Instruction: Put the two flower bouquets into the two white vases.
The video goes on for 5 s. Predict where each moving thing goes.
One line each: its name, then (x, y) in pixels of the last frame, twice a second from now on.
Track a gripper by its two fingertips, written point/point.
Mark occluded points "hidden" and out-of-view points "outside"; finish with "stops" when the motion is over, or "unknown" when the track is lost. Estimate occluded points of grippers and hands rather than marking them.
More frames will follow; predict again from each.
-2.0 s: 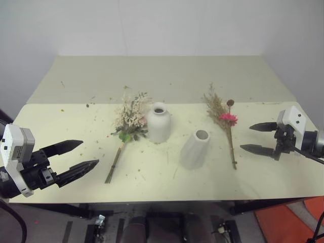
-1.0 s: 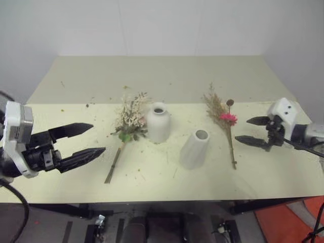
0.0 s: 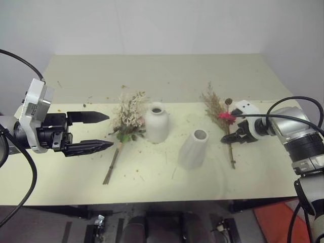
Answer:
brown dried bouquet with magenta flower: (222, 116) (223, 96) (226, 53) (232, 35) (212, 50) (196, 79) (196, 90) stops
cream bouquet with pink roses: (126, 129) (126, 129) (126, 129) (126, 129) (126, 129) (126, 129) (126, 129) (126, 129) (126, 129) (126, 129) (118, 115)
left gripper: (109, 117)/(114, 143) (119, 116)/(122, 142) (133, 117)/(132, 142) (139, 118)/(137, 142) (140, 118)/(138, 142) (140, 118)/(138, 142) (139, 118)/(136, 142) (116, 129)/(120, 149) (102, 150)/(111, 166) (104, 153)/(117, 164) (105, 145)/(110, 148)
right gripper: (234, 128)/(221, 140) (232, 117)/(225, 122) (226, 90)/(223, 92) (215, 78)/(212, 79) (202, 100)/(199, 102) (197, 122)/(193, 127) (210, 128)/(210, 148) (217, 103)/(213, 120) (215, 87)/(212, 105) (218, 84)/(214, 102) (222, 85)/(218, 103)

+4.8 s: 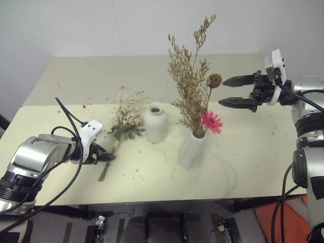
cream bouquet with pink roses: (124, 127) (108, 97) (113, 41) (141, 19) (159, 34) (160, 27) (161, 30) (163, 33) (164, 32) (161, 29) (164, 35)
left gripper: (110, 154)/(116, 157) (98, 131)/(101, 134) (114, 73)/(117, 74) (146, 56)/(150, 57) (159, 79)/(163, 80) (162, 71)/(166, 72) (161, 73)/(164, 75) (162, 77)/(166, 78) (163, 77)/(167, 78) (162, 74)/(165, 76) (162, 80)/(166, 81)
right gripper: (222, 84)/(218, 102) (223, 88)/(219, 106) (224, 90)/(221, 108) (229, 91)/(225, 110) (231, 91)/(227, 110) (231, 93)/(228, 111) stops

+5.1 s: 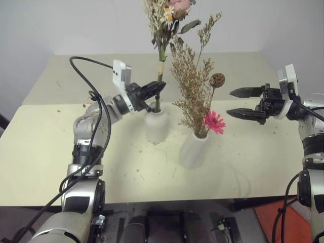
cream bouquet with pink roses: (165, 36) (167, 44) (172, 47) (172, 48) (176, 50) (182, 52) (182, 52) (182, 52) (182, 52) (179, 45) (172, 38)
left gripper: (162, 82)/(166, 83) (161, 94)/(166, 95) (156, 92)/(168, 100) (154, 92)/(170, 101) (158, 91)/(173, 100) (162, 83)/(178, 93) (163, 78)/(178, 86) (164, 74)/(178, 80) (167, 81)/(180, 90) (171, 79)/(179, 85) (172, 75)/(177, 78)
right gripper: (229, 94)/(226, 112) (229, 94)/(226, 112) (227, 94)/(224, 112) (226, 93)/(223, 111) (226, 92)/(223, 110) (224, 93)/(220, 111) (223, 93)/(220, 111) (223, 93)/(220, 110) (224, 95)/(221, 113) (224, 97)/(220, 115) (223, 98)/(220, 116)

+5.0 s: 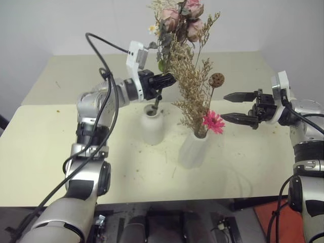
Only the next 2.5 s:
cream bouquet with pink roses: (172, 38) (161, 39) (158, 47) (161, 56) (160, 61) (159, 62)
left gripper: (172, 75)/(177, 78) (169, 72)/(173, 74) (166, 77)/(172, 80) (160, 79)/(174, 86) (138, 90)/(152, 102) (101, 104)/(112, 122)

